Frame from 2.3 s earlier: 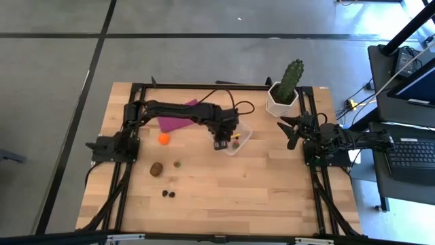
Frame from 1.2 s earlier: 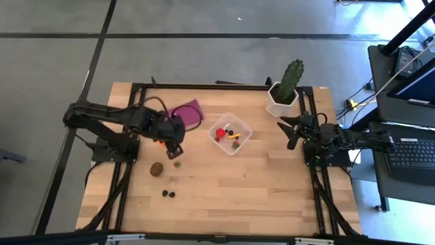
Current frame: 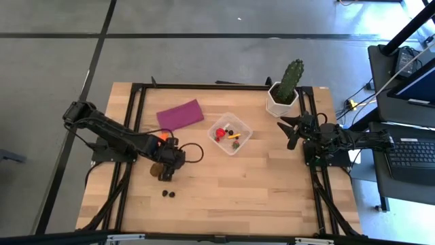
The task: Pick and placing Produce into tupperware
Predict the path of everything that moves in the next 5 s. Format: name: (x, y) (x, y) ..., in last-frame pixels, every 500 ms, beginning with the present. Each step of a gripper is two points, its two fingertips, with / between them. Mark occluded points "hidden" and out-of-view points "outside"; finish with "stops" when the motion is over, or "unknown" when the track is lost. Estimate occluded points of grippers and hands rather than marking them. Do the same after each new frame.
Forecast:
robot's left gripper: (179, 158)/(177, 168) (176, 159)/(175, 168) (178, 161)/(177, 170) (178, 163)/(177, 170) (178, 164)/(178, 169) (206, 165)/(205, 170) (231, 116)/(232, 121) (232, 124)/(232, 129) (230, 131)/(231, 136) (230, 131)/(231, 136) (229, 127)/(230, 136)

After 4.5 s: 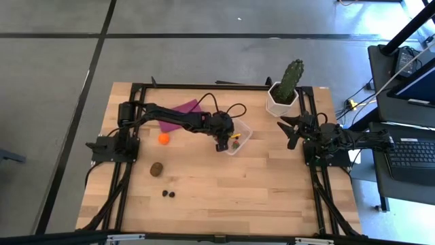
orange: (164, 139) (164, 139) (164, 139) (164, 139) (164, 139) (164, 139) (164, 139) (164, 139) (164, 139) (164, 139) (179, 156)
robot's left gripper: (230, 131)/(231, 136) (229, 127)/(230, 136) (200, 110)/(202, 121) (171, 111)/(178, 125) (170, 117)/(178, 129) (159, 127)/(168, 137) (158, 134)/(169, 142) (158, 135)/(169, 142) (160, 136)/(170, 142) (161, 137)/(169, 142) (181, 157)/(186, 159)

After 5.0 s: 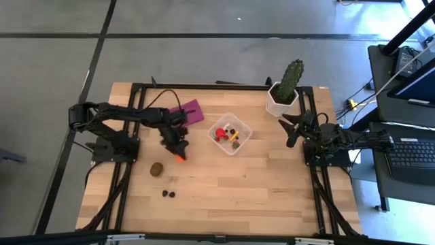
orange: (179, 156) (215, 125) (232, 124) (231, 130) (230, 131) (230, 132) (230, 133) stops
robot's left gripper: (181, 157)/(186, 159) (223, 117)/(224, 123) (233, 120)/(237, 128) (232, 126)/(236, 134) (230, 129)/(234, 137) (231, 128)/(235, 137) (232, 128)/(236, 136) (231, 127)/(237, 137) (215, 110)/(223, 122) (173, 129)/(184, 139) (149, 153)/(162, 162)

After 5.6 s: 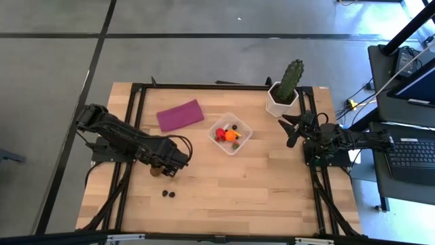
brown kiwi: (156, 169) (156, 169) (156, 169) (156, 169) (156, 170) (162, 172) (196, 162) (232, 124) (236, 122) (233, 126) (233, 127)
robot's left gripper: (149, 164)/(162, 171) (150, 167)/(163, 173) (152, 168)/(164, 174) (153, 169)/(163, 174) (153, 169)/(163, 174) (152, 173)/(161, 179) (204, 165)/(208, 168) (233, 118)/(236, 126) (234, 119)/(239, 127) (228, 122)/(233, 130) (228, 124)/(234, 132)

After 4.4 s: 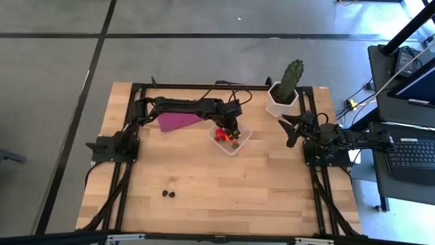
robot's left gripper: (229, 122)/(234, 129) (228, 123)/(233, 131) (228, 118)/(233, 129) (192, 114)/(196, 128) (170, 141)/(171, 157) (174, 163)/(175, 178) (172, 179)/(172, 194) (172, 187)/(172, 201) (172, 188)/(173, 200) (173, 190)/(173, 199) (173, 194)/(173, 198)

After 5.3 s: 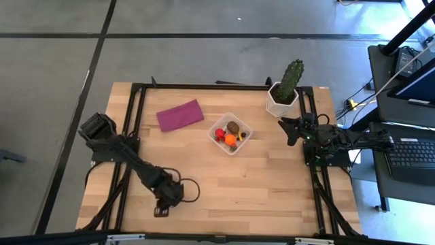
robot's left gripper: (169, 200)/(169, 204) (204, 182)/(203, 185) (238, 129)/(238, 134) (234, 134)/(234, 138) (233, 134)/(234, 139) (233, 129)/(234, 139) (189, 126)/(191, 137) (161, 161)/(159, 173) (165, 183)/(163, 194) (166, 191)/(164, 201) (165, 191)/(163, 201)

